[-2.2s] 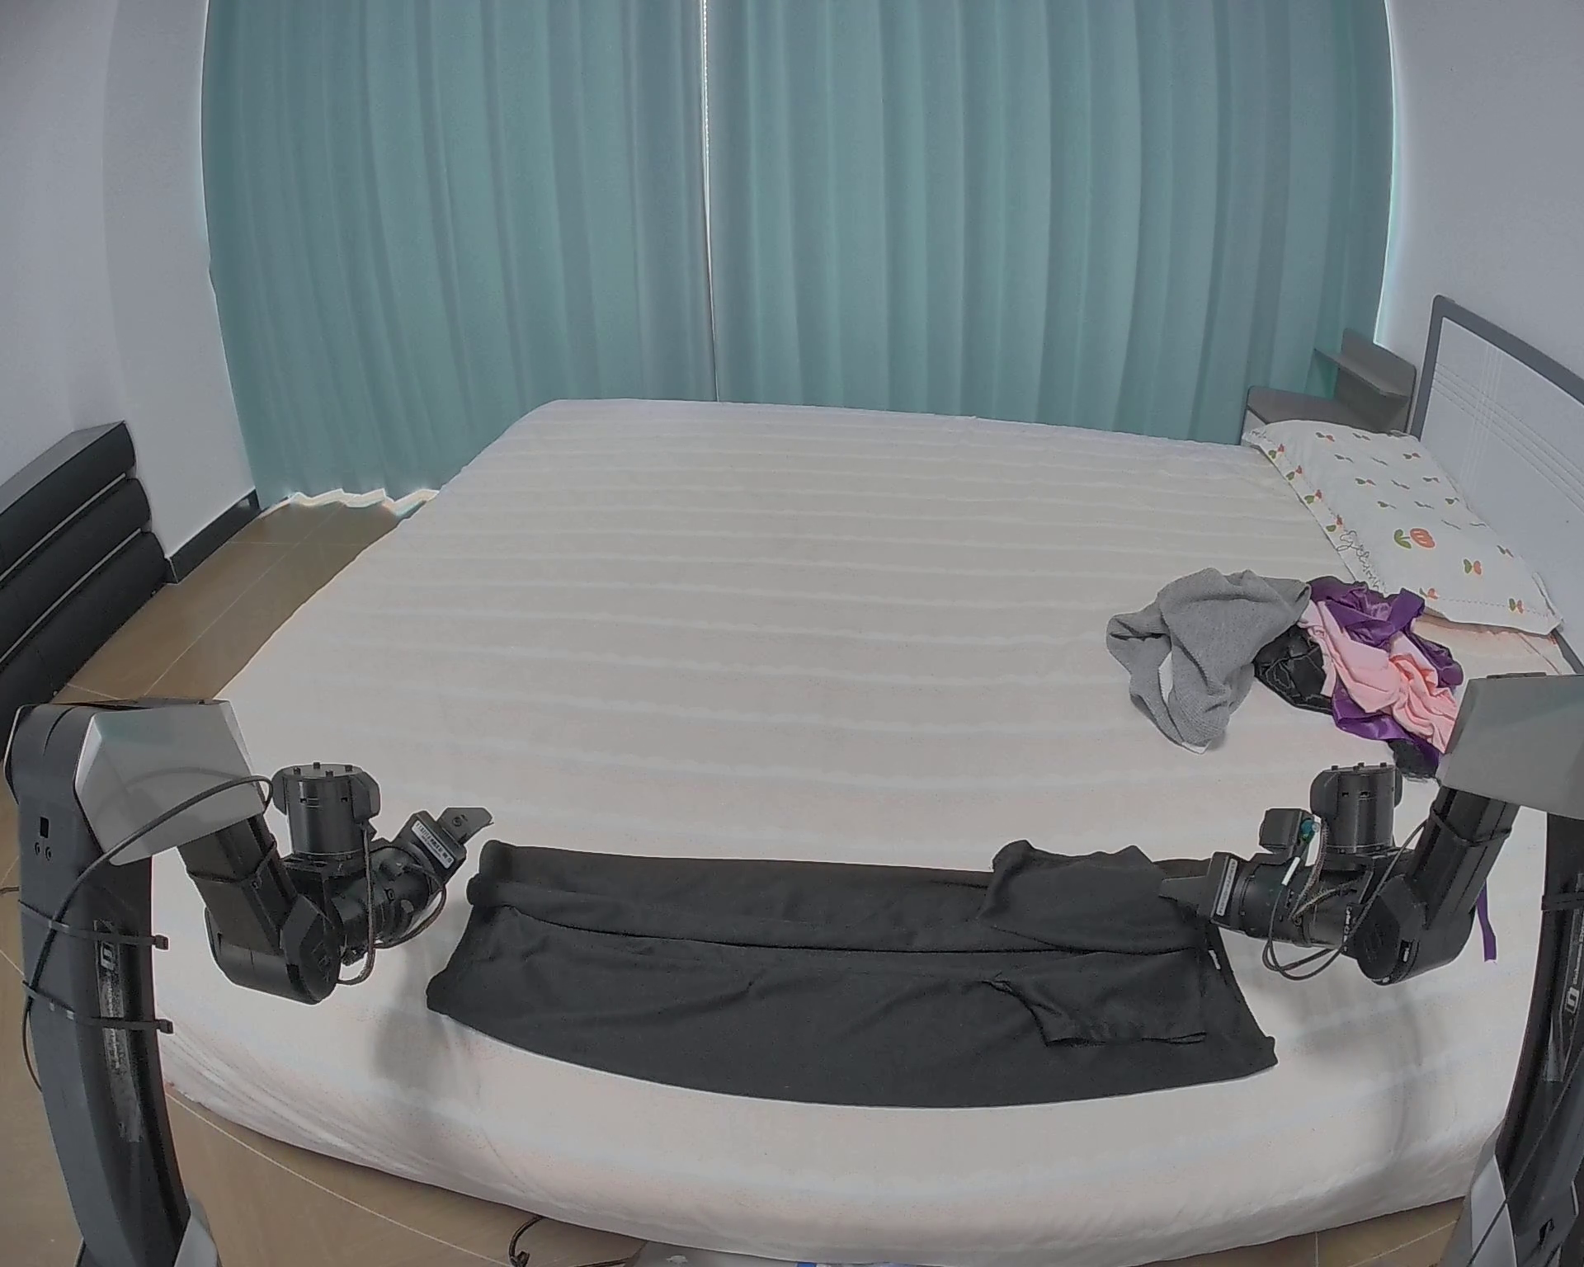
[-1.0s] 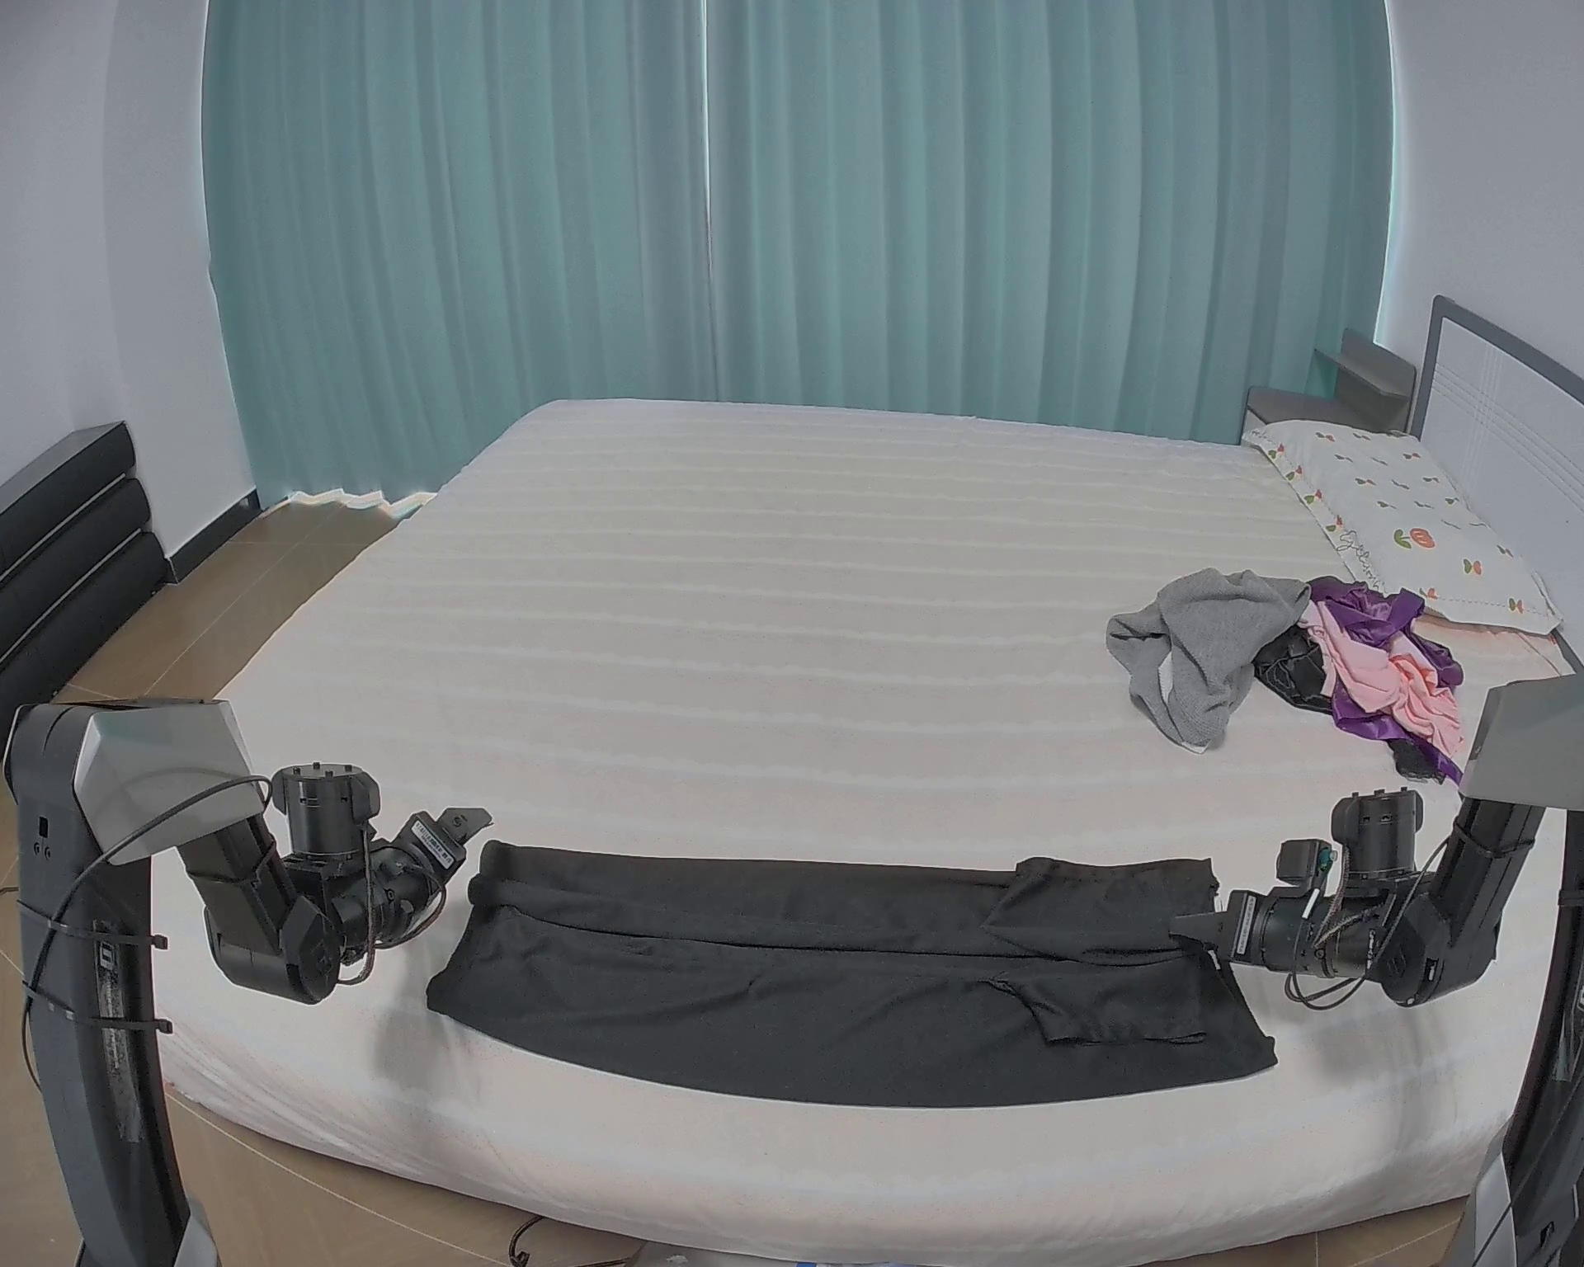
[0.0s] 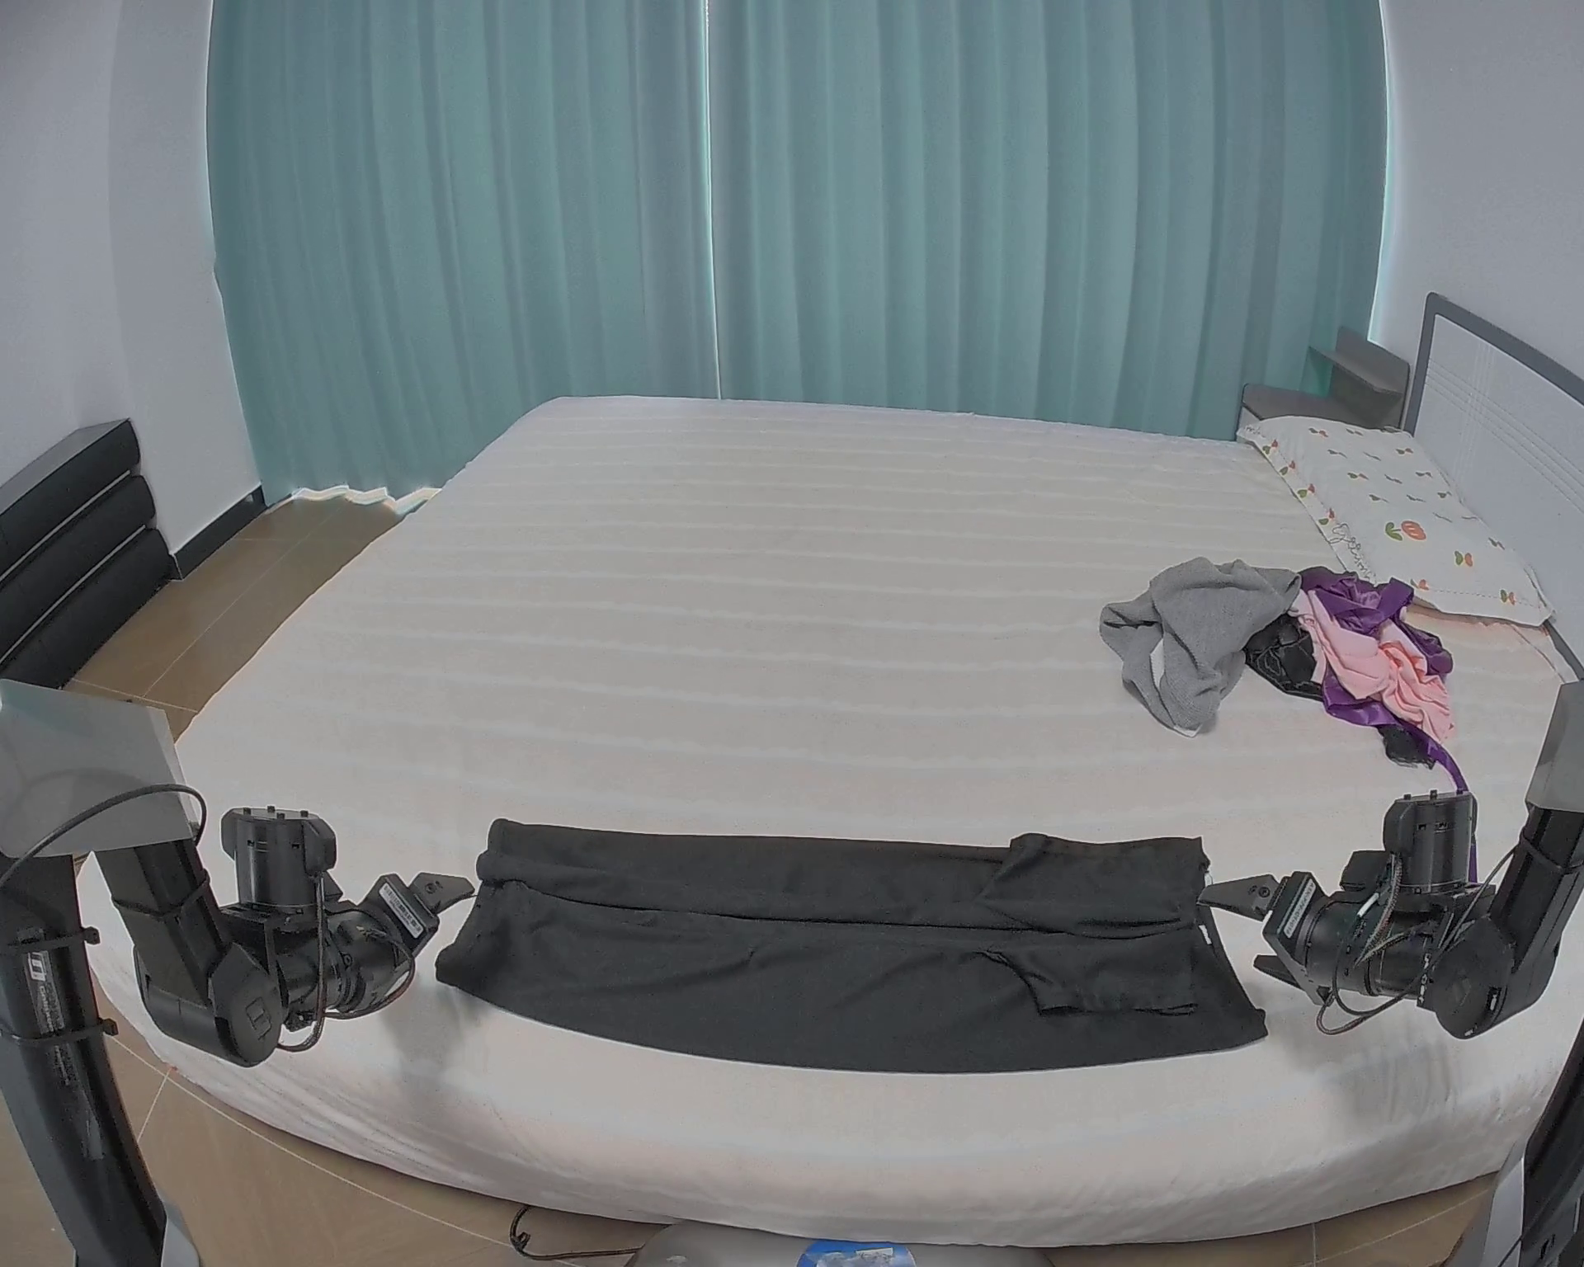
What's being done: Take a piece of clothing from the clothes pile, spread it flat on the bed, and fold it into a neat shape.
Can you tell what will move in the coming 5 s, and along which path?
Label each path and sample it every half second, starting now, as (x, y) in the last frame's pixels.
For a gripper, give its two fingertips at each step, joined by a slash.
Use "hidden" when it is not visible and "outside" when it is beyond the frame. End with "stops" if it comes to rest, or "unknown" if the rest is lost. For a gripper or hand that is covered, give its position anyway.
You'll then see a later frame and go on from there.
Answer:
black garment: (854, 945) (854, 930) (854, 921) (854, 922) (854, 923) (855, 928) (857, 937) (859, 953) (859, 977) stops
robot's left gripper: (409, 963)/(470, 892) (439, 954)/(507, 888) (464, 938)/(482, 922) (457, 959)/(462, 955) (455, 957)/(459, 953) (444, 945)/(449, 941) (434, 950)/(439, 946) (430, 998)/(436, 995) (436, 1033)/(442, 1030) (421, 1030)/(459, 1012) (399, 979)/(482, 921)
robot's right gripper: (1205, 897)/(1258, 961) (1204, 913)/(1258, 975) (1200, 941)/(1261, 1000) (1203, 966)/(1268, 1021) (1187, 974)/(1240, 1016) (1238, 987)/(1242, 990) (1256, 999)/(1260, 1002) (1267, 1026)/(1272, 1027) (1264, 1063)/(1269, 1064) (1242, 1051)/(1291, 1063) (1271, 950)/(1338, 986)

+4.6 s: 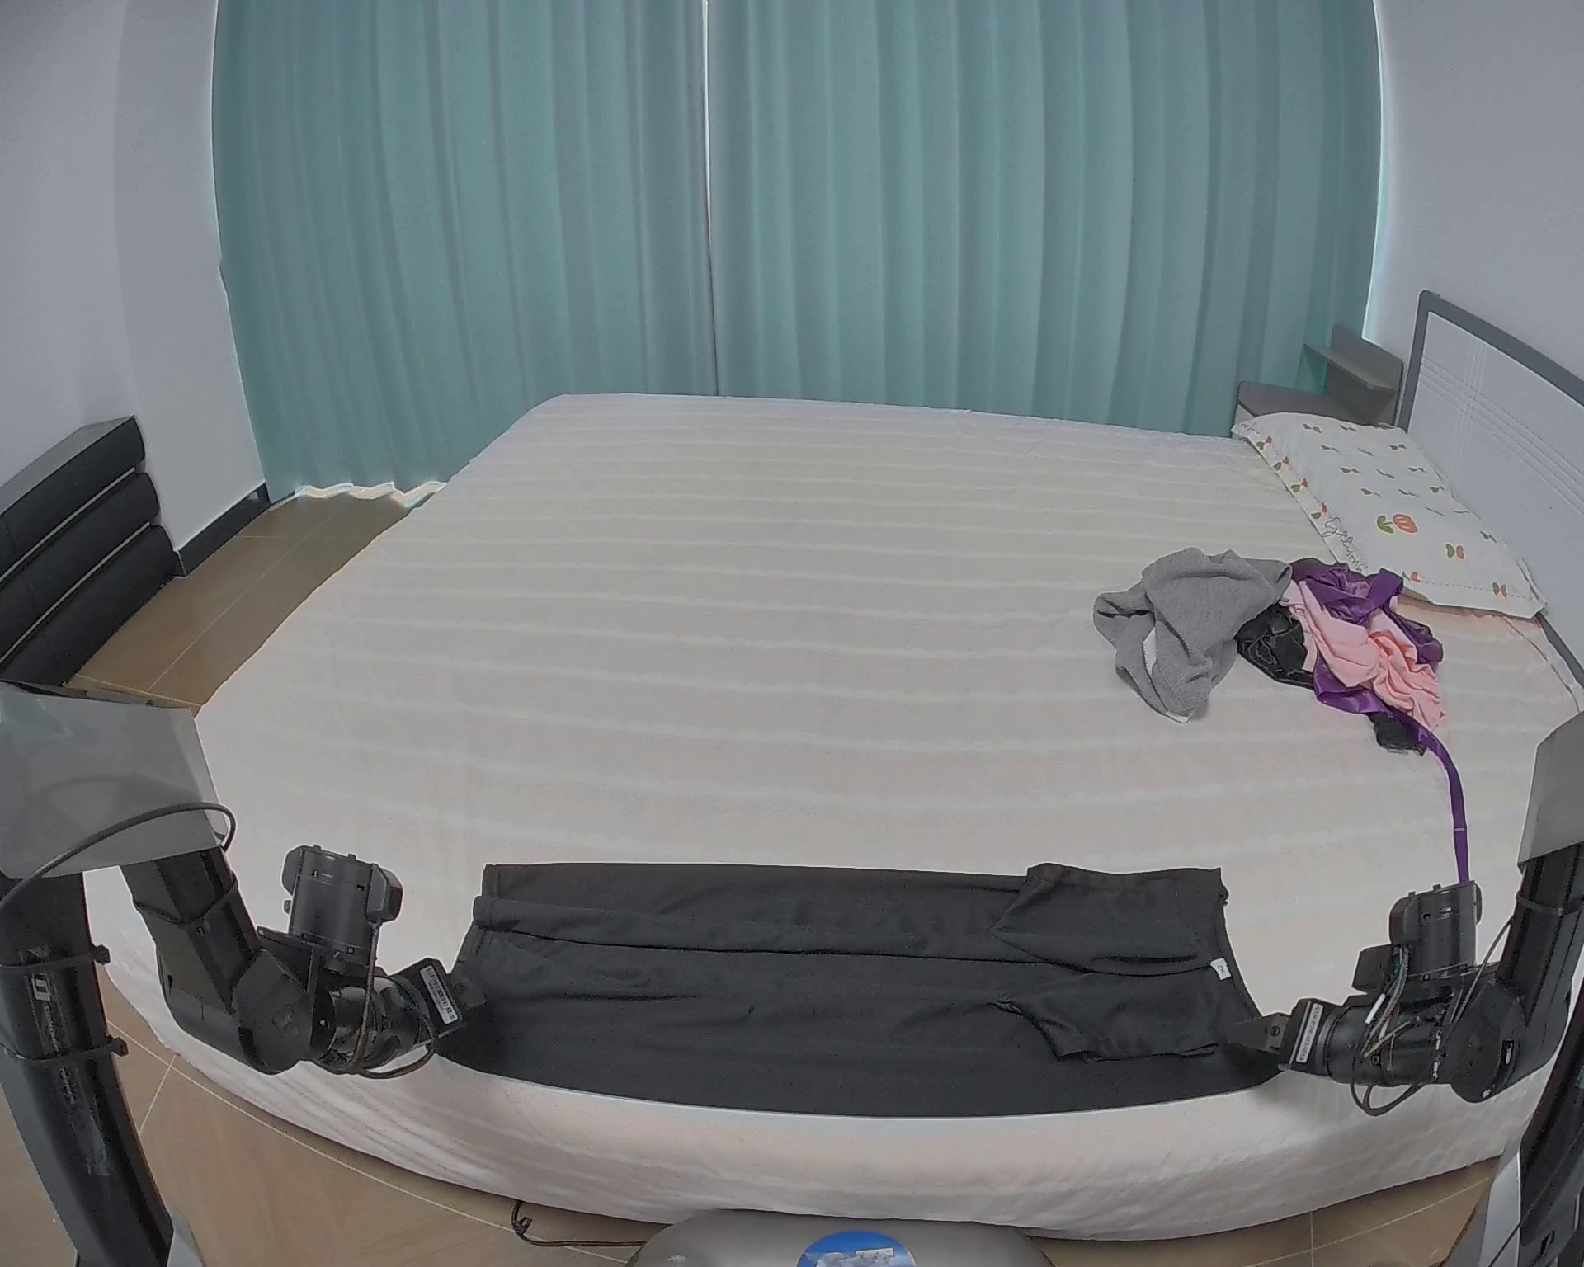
robot's left gripper: (402, 1036)/(474, 1001) (417, 964)/(498, 905) (457, 936)/(545, 905) (481, 954)/(537, 936) (482, 947)/(487, 945) (484, 953)/(489, 951) (487, 951)/(492, 949) (486, 952)/(492, 950) (485, 948)/(496, 944) (426, 942)/(500, 891) (478, 874)/(541, 805)
robot's right gripper: (1237, 1035)/(1309, 1054) (1271, 937)/(1335, 977) (1223, 916)/(1286, 953) (1207, 926)/(1267, 963) (1204, 928)/(1263, 964) (1188, 929)/(1245, 961) (1172, 967)/(1219, 982) (1202, 977)/(1205, 978) (1205, 973)/(1219, 977) (1206, 928)/(1259, 958) (1218, 910)/(1271, 943)

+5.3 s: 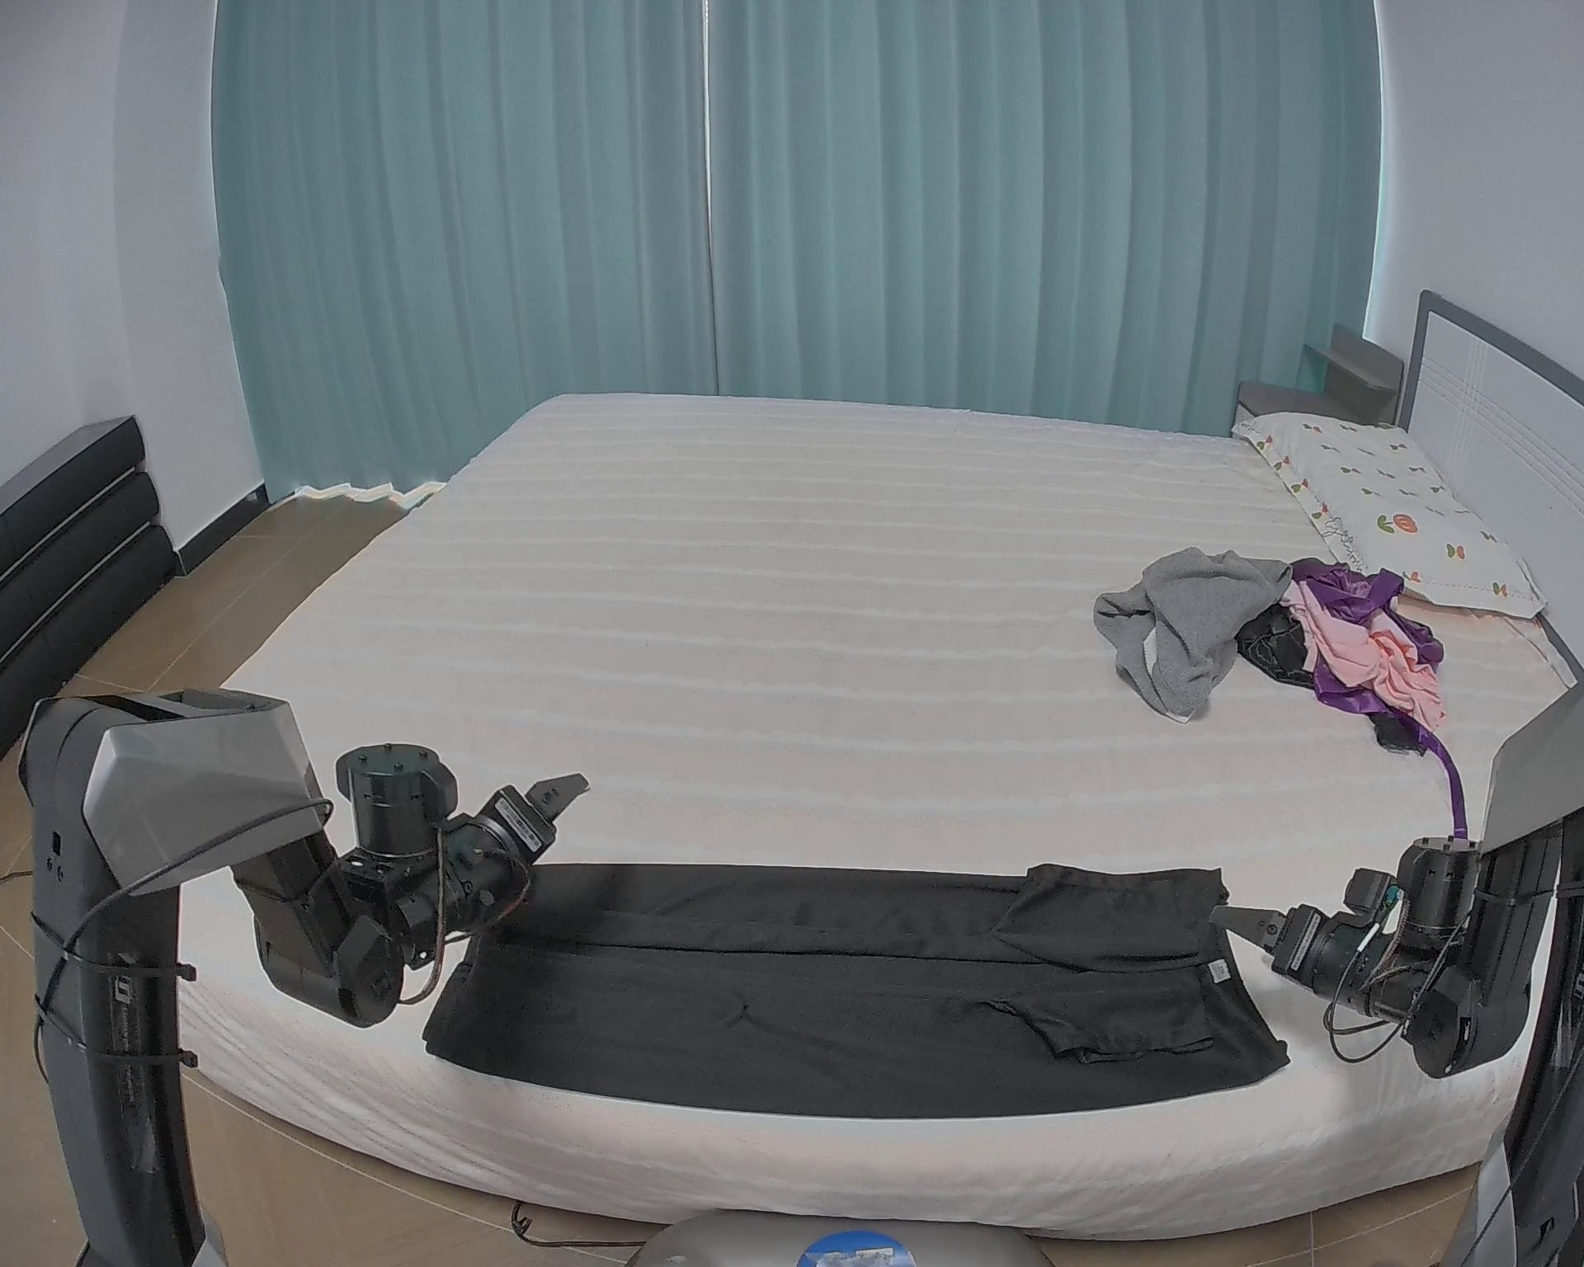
black garment: (859, 987) (859, 987) (859, 987) (859, 987) (859, 987) (859, 987) (859, 987) (856, 960) (854, 953) (834, 958) (783, 961)
robot's left gripper: (517, 851)/(580, 784) (506, 930)/(580, 874) (454, 893)/(524, 831) (461, 916)/(543, 879) (476, 945)/(563, 919) (523, 946)/(530, 944) (511, 937)/(517, 935) (513, 911)/(520, 908) (520, 888)/(526, 885) (565, 869)/(571, 867) (630, 863)/(637, 860)

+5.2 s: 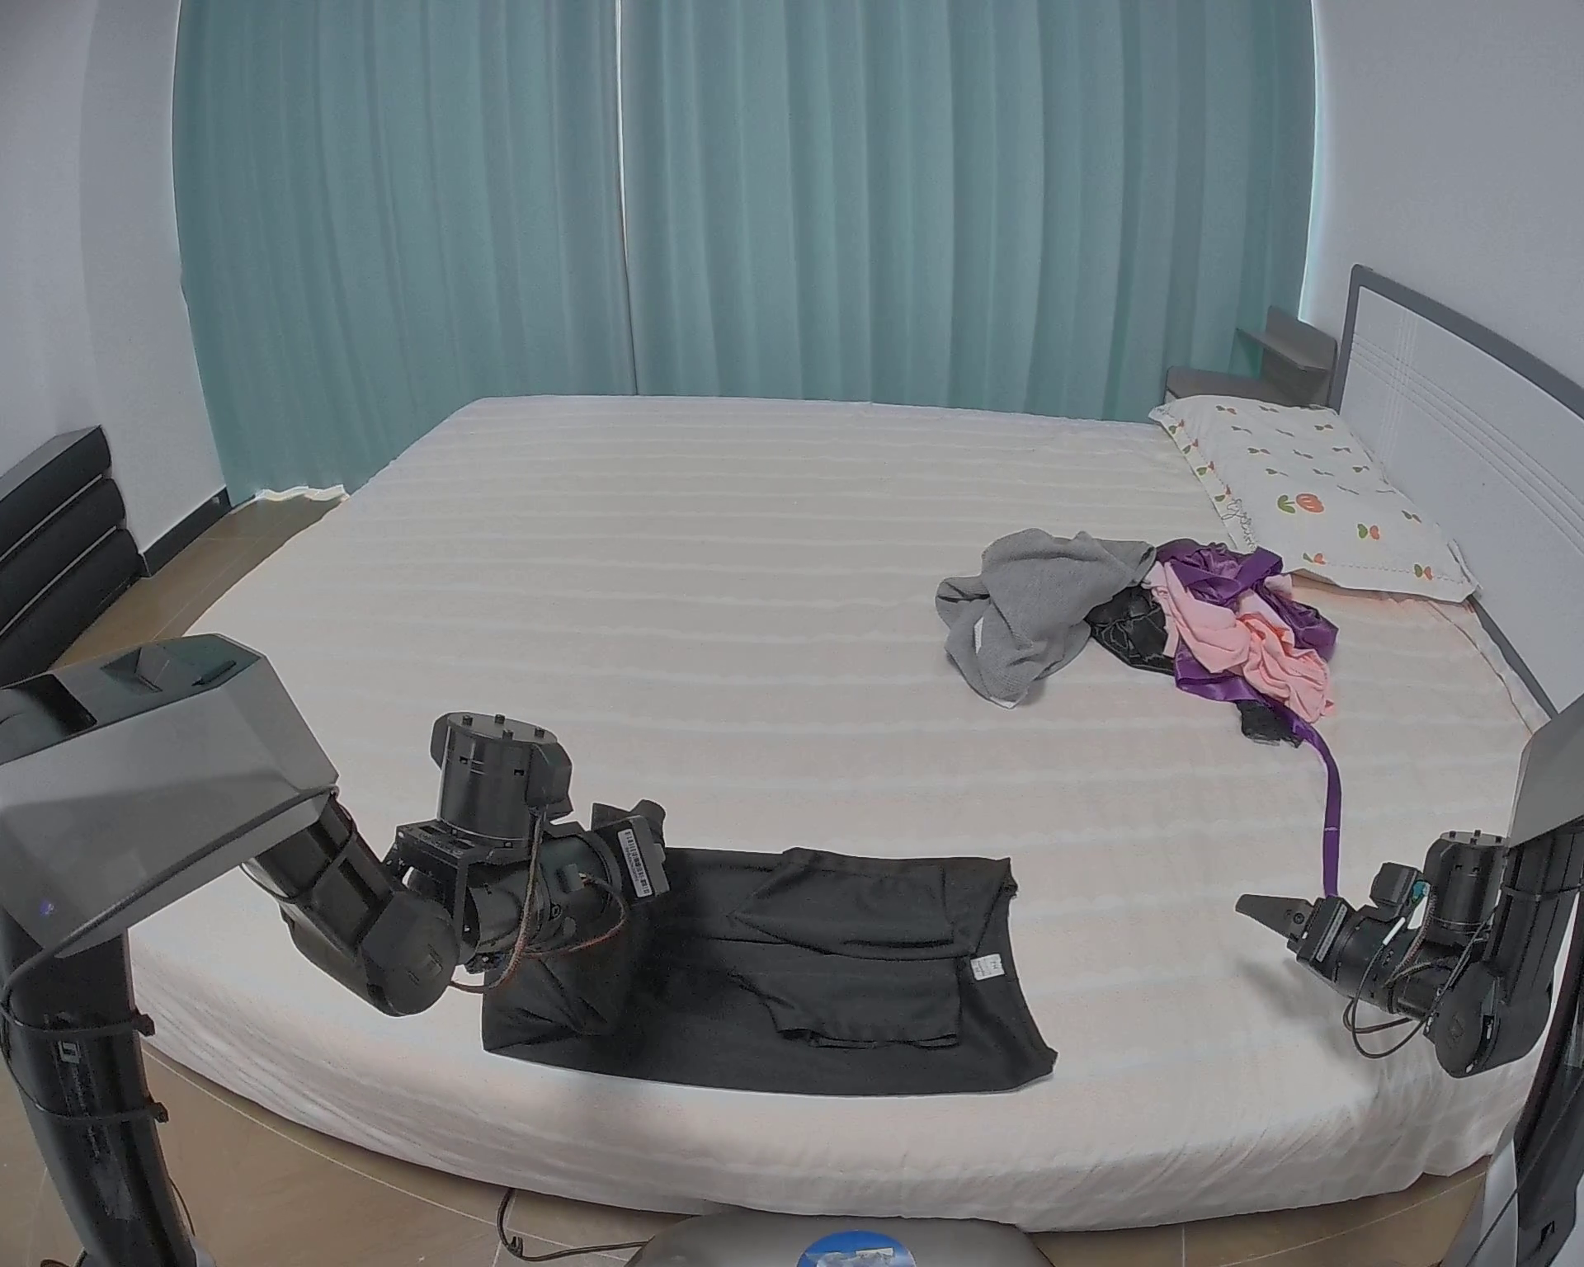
black garment: (762, 963) (760, 953) (757, 943) (755, 933) (729, 938) (704, 943) (687, 948) (708, 948) (729, 948) (806, 948) (926, 945)
robot's left gripper: (645, 857)/(653, 854) (644, 861)/(651, 859) (646, 858)/(653, 856) (698, 876)/(706, 874) (749, 871)/(757, 870) (781, 874)/(798, 872) (739, 886)/(853, 846) (651, 914)/(747, 843) (587, 926)/(655, 840) (566, 937)/(629, 849) (569, 936)/(630, 850)
robot's right gripper: (1241, 904)/(1291, 944) (1242, 903)/(1292, 943) (1243, 902)/(1292, 942) (1244, 900)/(1294, 939) (1245, 899)/(1294, 939) (1244, 900)/(1294, 940) (1243, 904)/(1293, 943) (1239, 911)/(1289, 950) (1231, 918)/(1284, 955) (1163, 917)/(1232, 941) (1039, 947)/(1134, 956)

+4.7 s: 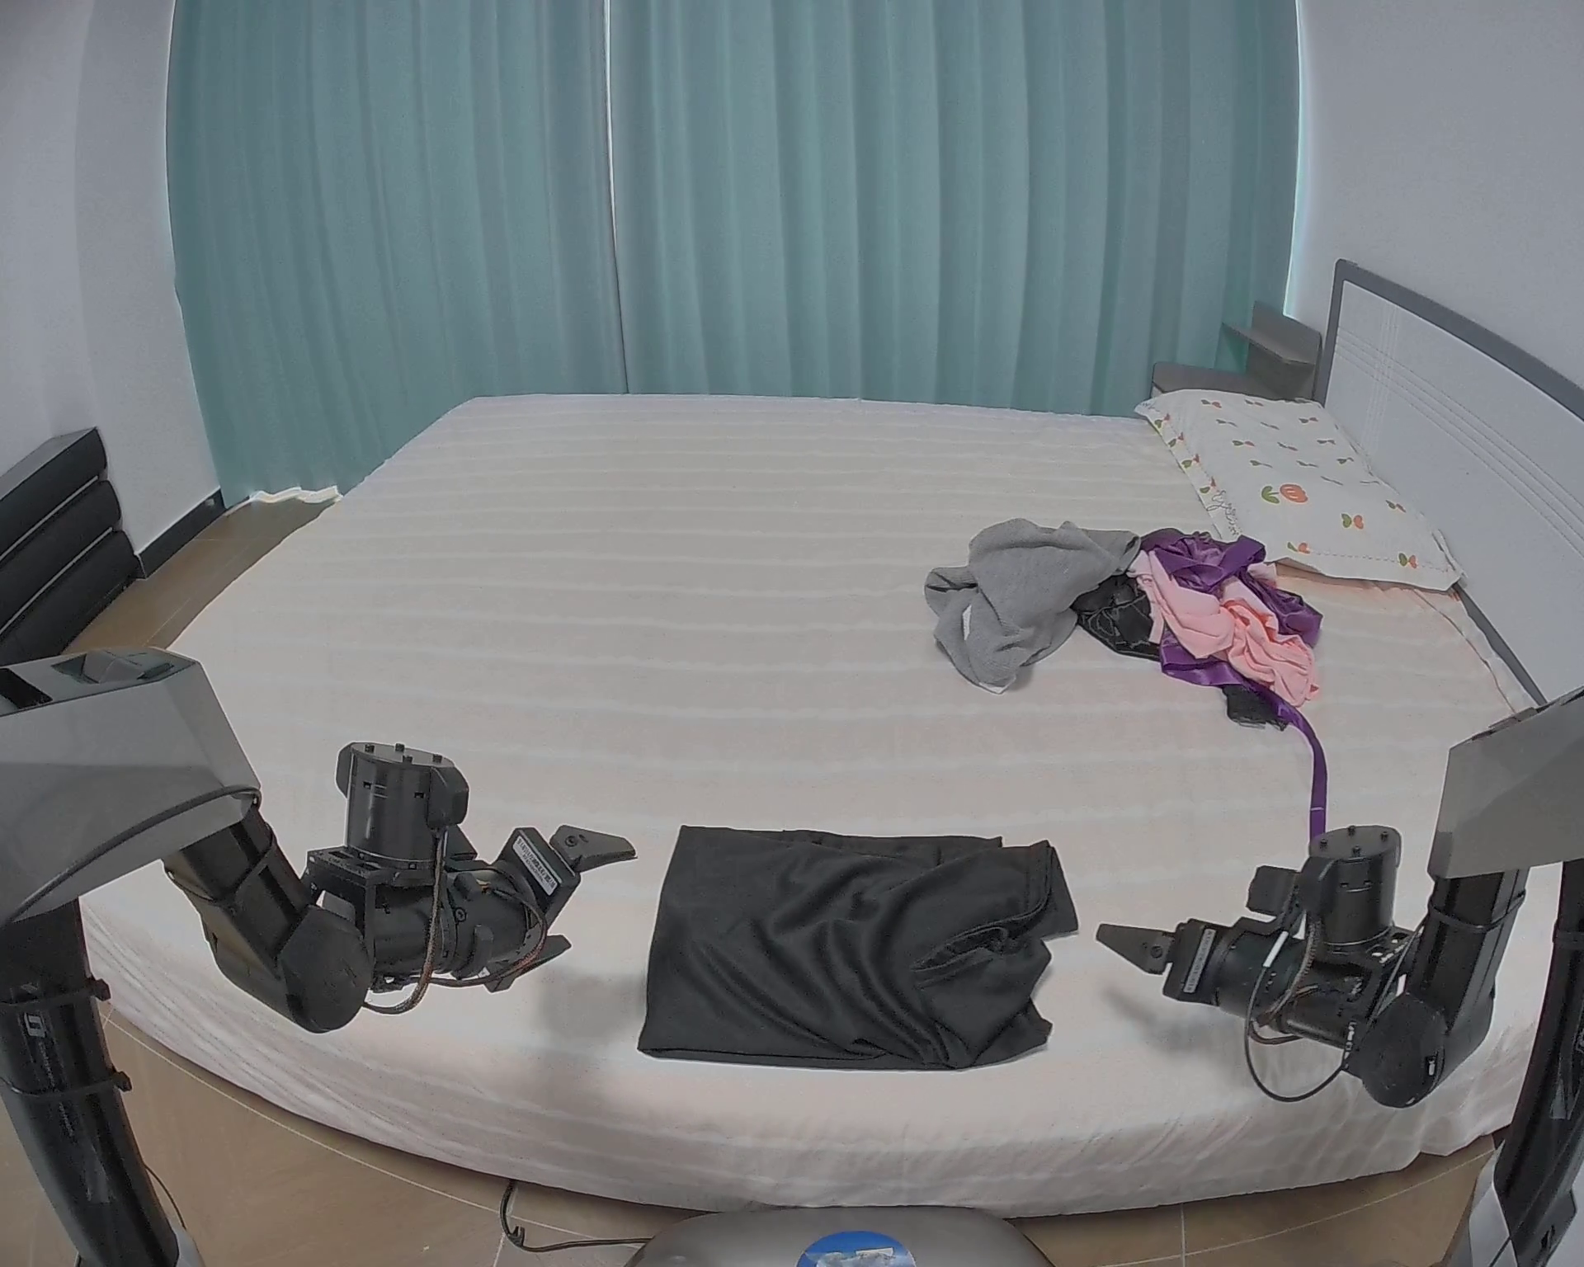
black garment: (851, 948) (975, 943) (997, 948) (1020, 953) (1020, 953) (1020, 953) (1024, 954) (1027, 955) (1027, 957) (1020, 961) (1014, 965)
robot's right gripper: (1103, 931)/(1183, 948) (1039, 955)/(1137, 963) (1100, 973)/(1198, 978) (1198, 960)/(1290, 961) (1235, 924)/(1321, 930) (1167, 931)/(1241, 940) (1175, 950)/(1205, 953) (1236, 971)/(1240, 971) (1211, 971)/(1281, 966) (1186, 863)/(1247, 905) (1164, 833)/(1220, 882)

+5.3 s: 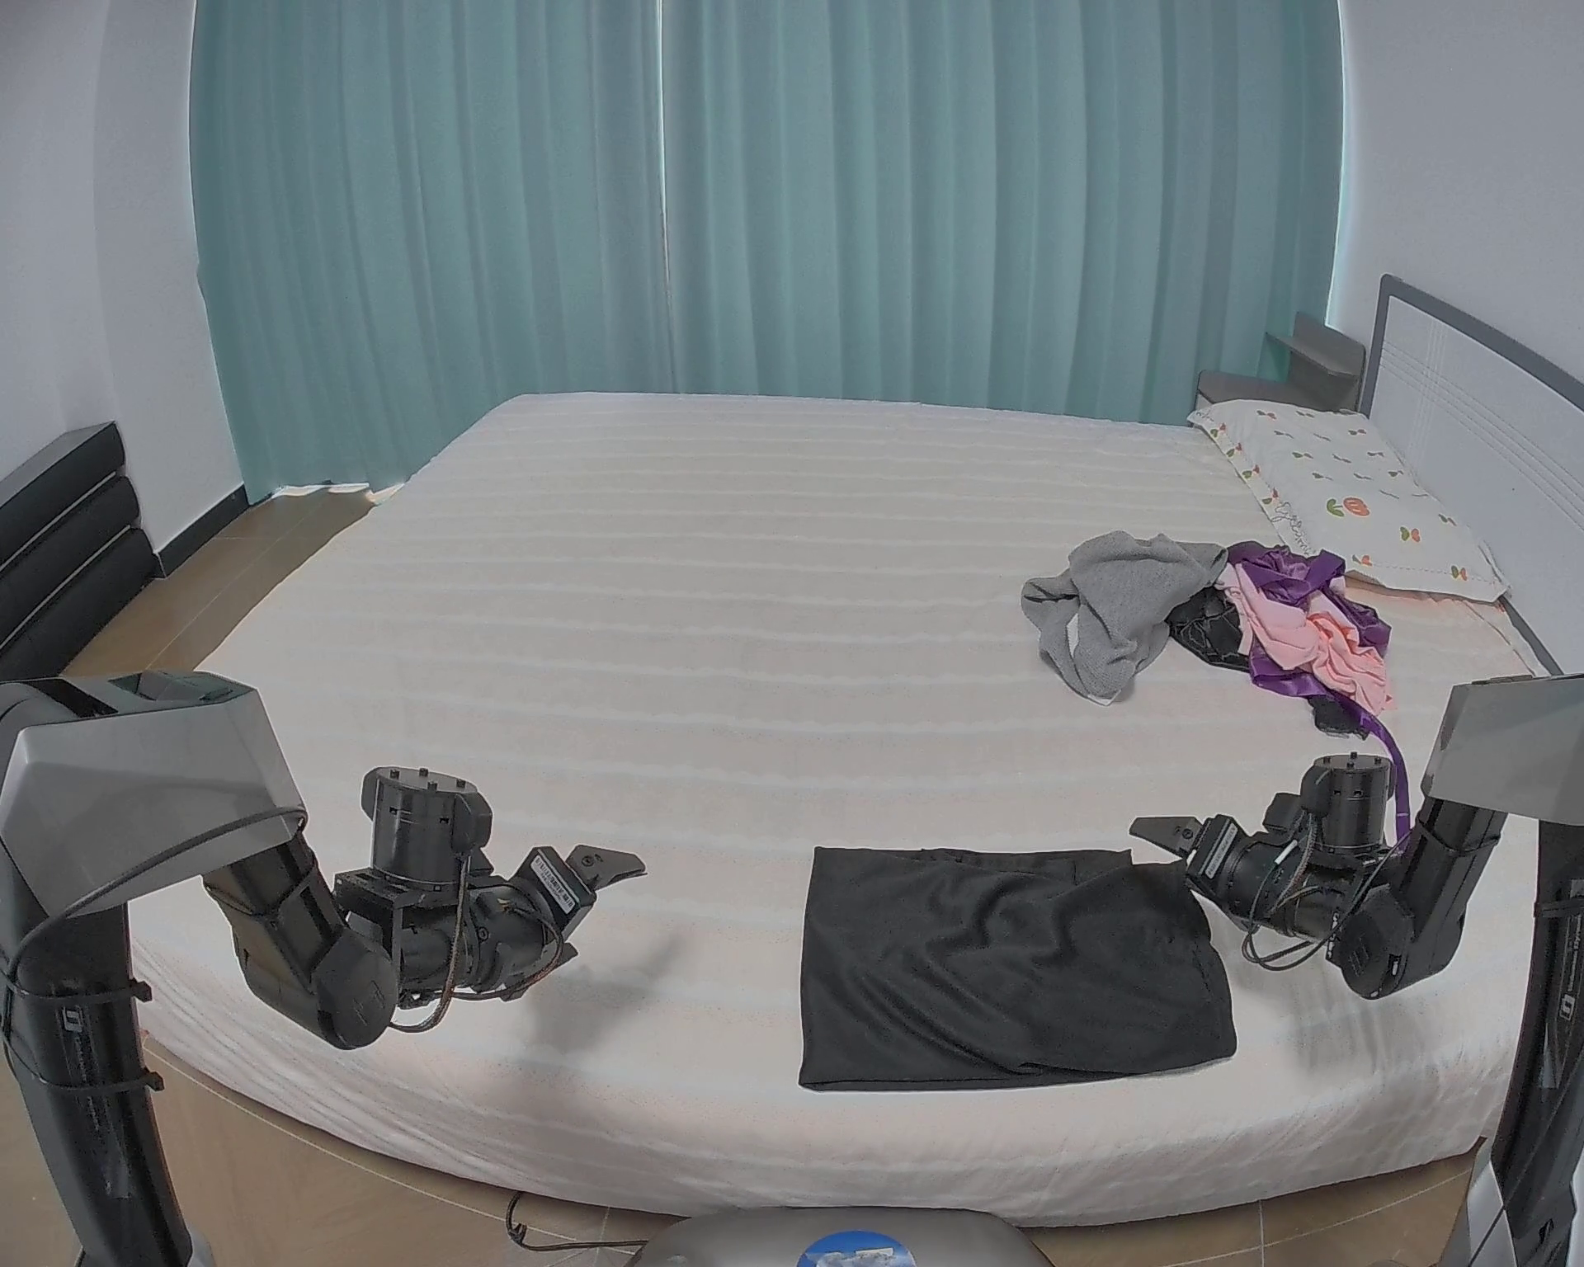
black garment: (1010, 968) (1010, 968) (1010, 968) (1012, 964) (1015, 963) (1015, 963) (1015, 964) (1010, 967) (986, 974) (962, 982) (953, 985)
robot's left gripper: (570, 948)/(636, 868) (572, 949)/(638, 869) (574, 948)/(640, 868) (575, 947)/(641, 867) (622, 899)/(690, 822) (700, 892)/(782, 826) (696, 912)/(779, 847) (689, 927)/(774, 862) (708, 900)/(792, 834) (737, 885)/(825, 830) (746, 876)/(806, 840)
robot's right gripper: (1139, 828)/(1193, 881) (1140, 820)/(1194, 873) (1137, 830)/(1191, 879) (1171, 839)/(1174, 842) (1197, 828)/(1199, 831) (1198, 832)/(1200, 835) (1177, 803)/(1227, 856) (1178, 807)/(1228, 860) (1169, 814)/(1220, 867) (1141, 831)/(1195, 881) (1135, 835)/(1190, 884)

